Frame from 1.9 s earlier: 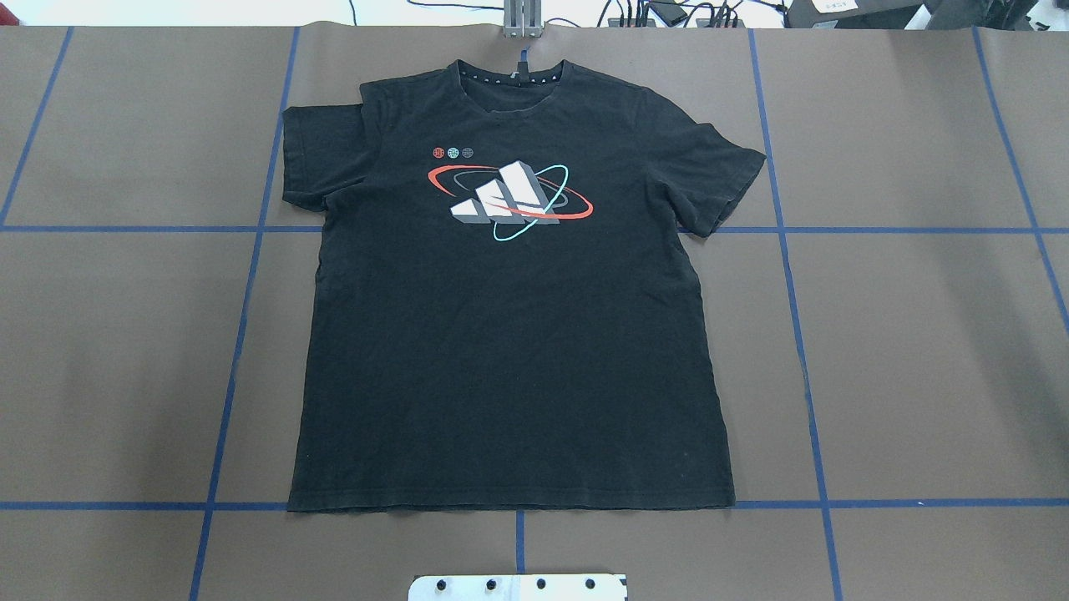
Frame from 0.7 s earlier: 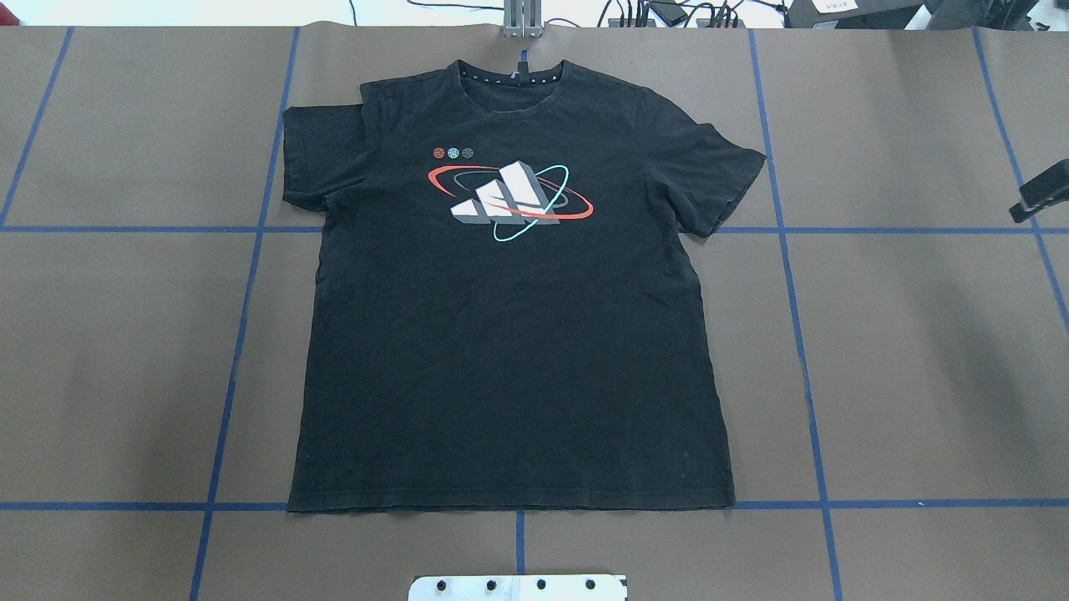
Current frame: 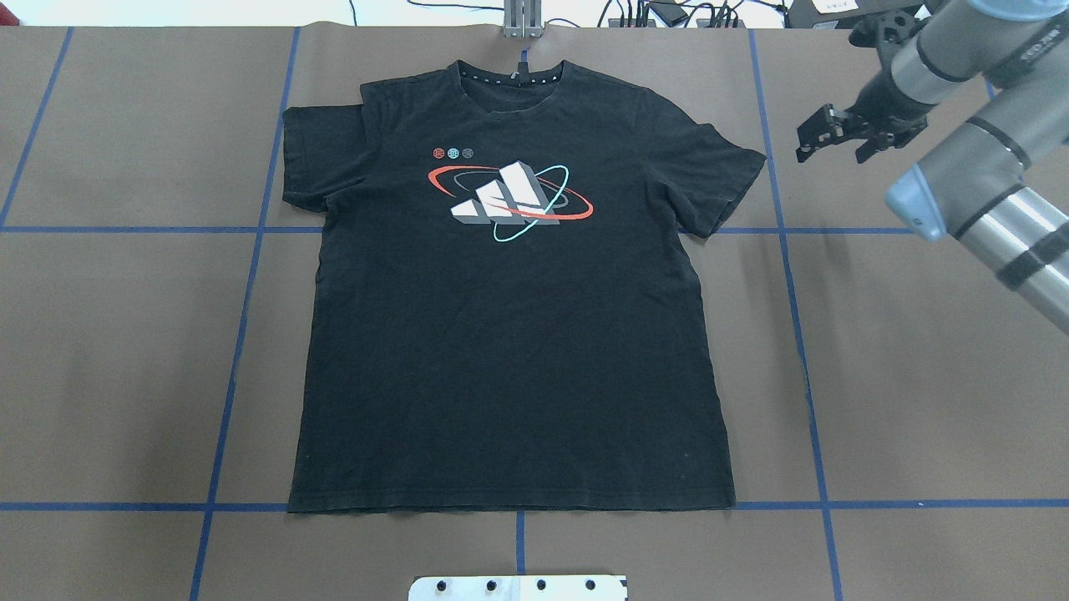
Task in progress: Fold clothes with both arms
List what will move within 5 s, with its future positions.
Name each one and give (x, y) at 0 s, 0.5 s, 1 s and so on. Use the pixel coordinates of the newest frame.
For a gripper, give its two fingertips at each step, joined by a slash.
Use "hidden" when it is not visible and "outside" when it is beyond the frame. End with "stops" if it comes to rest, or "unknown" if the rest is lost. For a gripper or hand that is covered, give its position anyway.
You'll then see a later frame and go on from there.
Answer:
robot's left gripper: outside outside outside outside outside outside outside outside outside outside (25, 133)/(74, 144)
robot's right gripper: (808, 161)/(863, 161) (725, 116)/(773, 126) (721, 121)/(766, 132) (738, 137)/(782, 148) (745, 144)/(786, 154) (747, 150)/(787, 160) (745, 155)/(778, 162) (751, 159)/(770, 164) (756, 151)/(756, 151) (745, 142)/(745, 142) (731, 138)/(732, 138)

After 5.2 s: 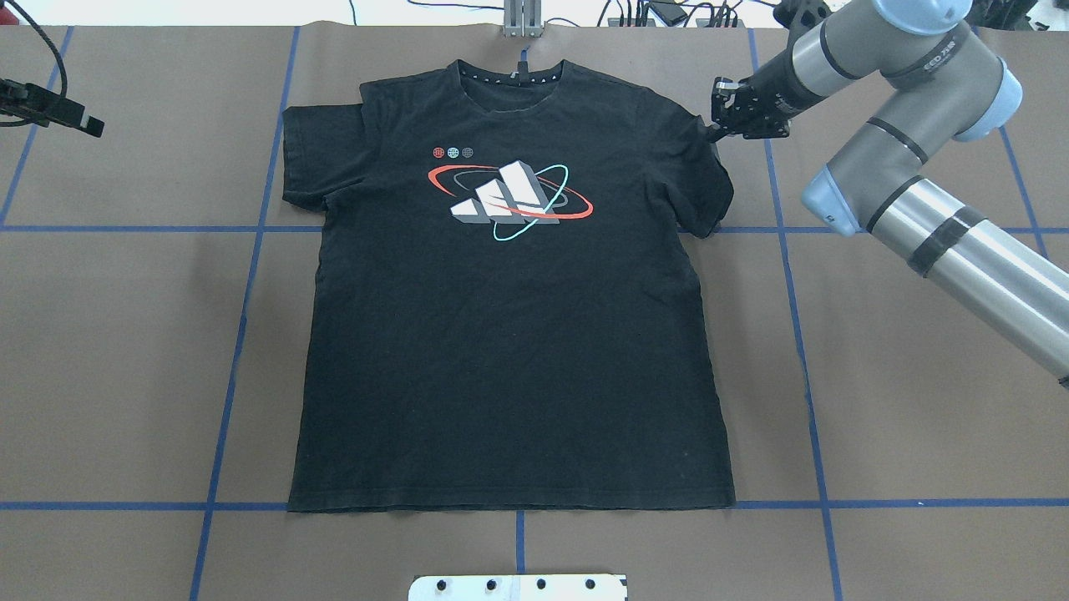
robot's left gripper: (54, 124)/(102, 133) (68, 115)/(117, 120) (75, 112)/(125, 118) (125, 103)/(174, 108) (187, 96)/(234, 102) (236, 101)/(278, 112) (263, 112)/(294, 123) (273, 115)/(299, 124) (278, 116)/(300, 124) stops
robot's right gripper: (707, 138)/(707, 139) (631, 133)/(631, 134) (601, 132)/(602, 132) (579, 135)/(601, 145) (552, 118)/(603, 144) (587, 135)/(638, 160) (604, 144)/(655, 169) stops

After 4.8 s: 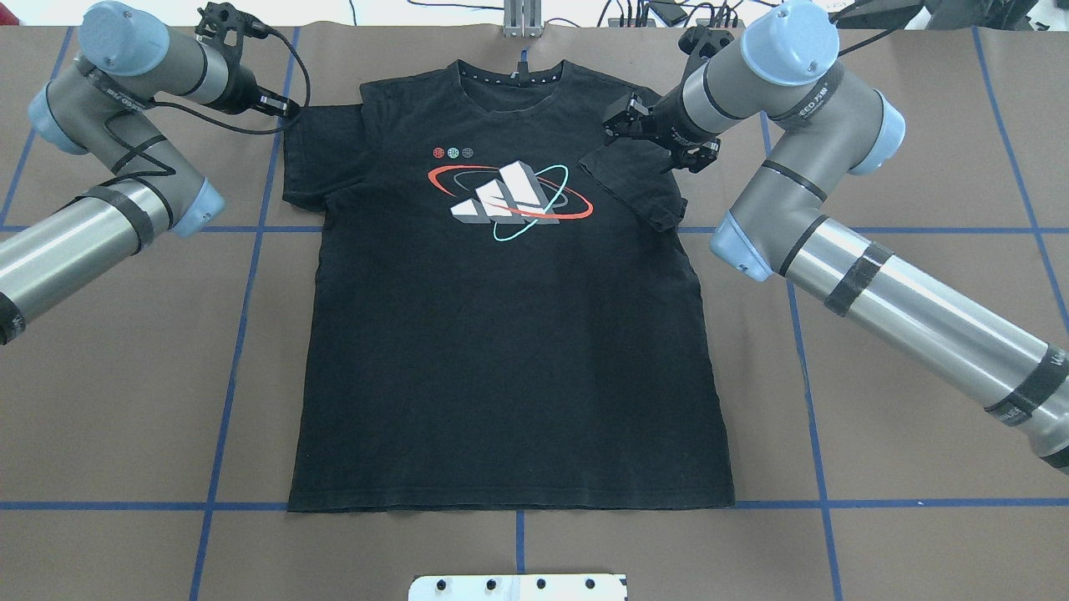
robot's left gripper: (279, 112)/(300, 119) (287, 112)/(302, 117) (287, 93)/(287, 94) (274, 91)/(274, 91) (277, 89)/(277, 89) (345, 103)/(345, 103) (415, 117)/(415, 117) (415, 105)/(415, 105) (418, 93)/(418, 93) (417, 84)/(441, 80) (373, 126)/(423, 119)
robot's right gripper: (611, 144)/(661, 169) (612, 143)/(663, 168) (614, 143)/(664, 168) (614, 144)/(664, 169) (615, 145)/(665, 170) (616, 146)/(667, 171) (620, 148)/(670, 173) (622, 148)/(672, 173) (624, 149)/(674, 174) (623, 147)/(673, 172) (641, 167)/(689, 199)

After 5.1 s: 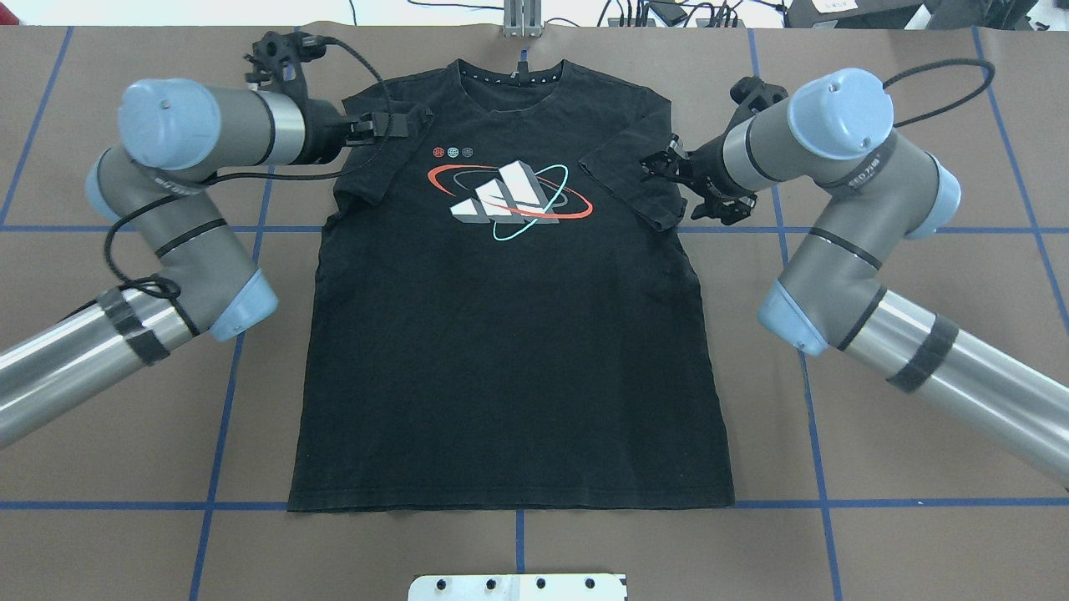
robot's left gripper: (363, 138)/(413, 131) (317, 203)/(363, 194) (296, 226)/(341, 217) (293, 226)/(339, 217) (291, 219)/(337, 209) (288, 211)/(334, 202) stops
robot's right gripper: (644, 179)/(692, 212) (642, 293)/(694, 329) (688, 405)/(742, 441) (693, 463)/(743, 501) (697, 482)/(743, 517) (700, 480)/(744, 513) (704, 475)/(744, 505) (713, 482)/(737, 499) (717, 486)/(733, 498) (710, 490)/(734, 506) (709, 497)/(730, 511)

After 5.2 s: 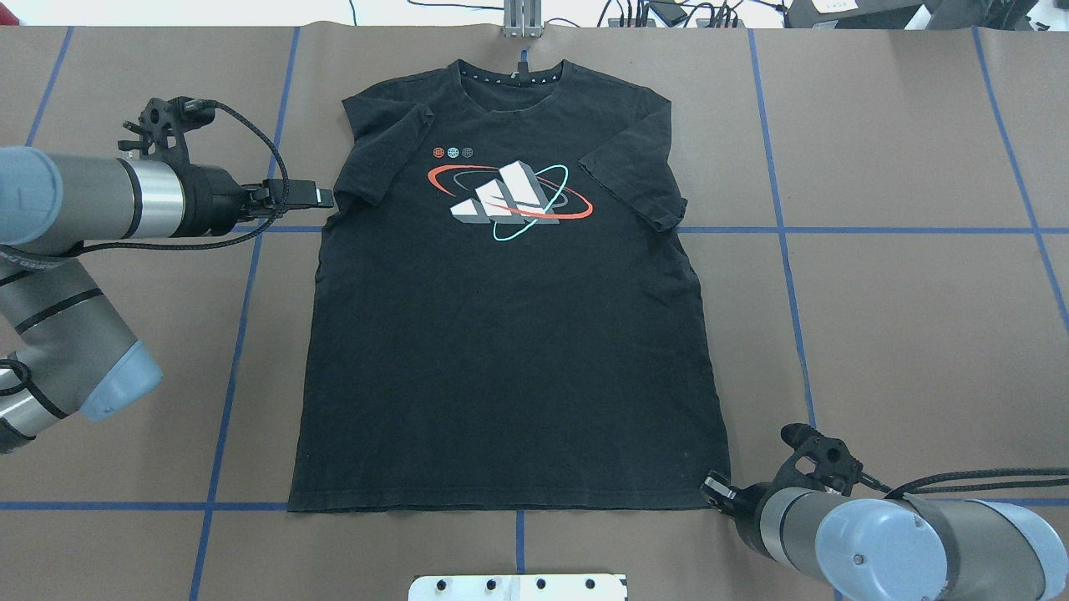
robot's left gripper: (285, 209)/(332, 199) (286, 206)/(333, 196) (286, 206)/(333, 196) (286, 205)/(333, 195) (287, 205)/(334, 195) (306, 238)/(352, 224) (281, 326)/(332, 314) (244, 402)/(299, 388) (278, 489)/(329, 466) (288, 516)/(331, 495) (288, 516)/(327, 496)
robot's right gripper: (713, 497)/(730, 510) (719, 498)/(729, 505) (719, 496)/(729, 504) (721, 494)/(732, 501) (728, 495)/(729, 496) (733, 497)/(735, 498) (736, 499)/(737, 500) (737, 496)/(739, 497) stops

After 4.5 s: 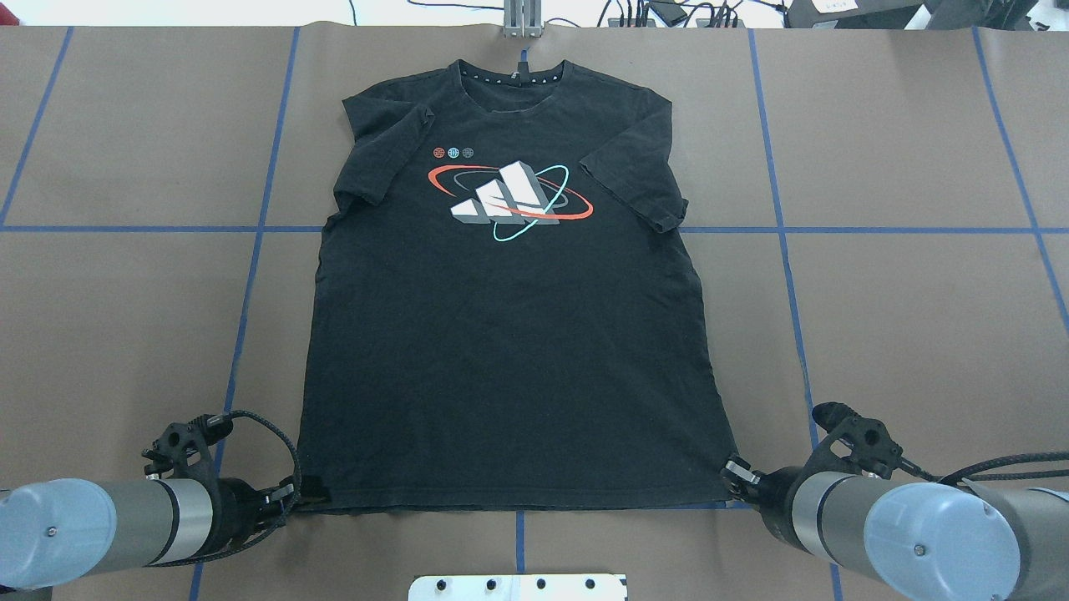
black printed T-shirt: (513, 299) (513, 299) (514, 299) (518, 309) (525, 327) (529, 338) (526, 299) (523, 261) (522, 230) (517, 213) (513, 207)
robot's left gripper: (288, 516)/(331, 495) (288, 516)/(327, 496) (296, 509)/(319, 497) (298, 501)/(299, 500) (299, 505)/(300, 505) (291, 498)/(292, 497) (317, 382)/(318, 381) (284, 268)/(285, 268) (296, 210)/(297, 210) (303, 138)/(304, 137) (307, 120)/(308, 120)
robot's right gripper: (738, 490)/(739, 491) (738, 488)/(739, 489) (739, 485)/(741, 486) (741, 479)/(742, 480) (772, 489)/(773, 490) (794, 508)/(796, 510) (763, 426)/(765, 427) (752, 271)/(754, 272) (755, 188)/(757, 188) (734, 144)/(735, 145) (727, 132)/(728, 133)

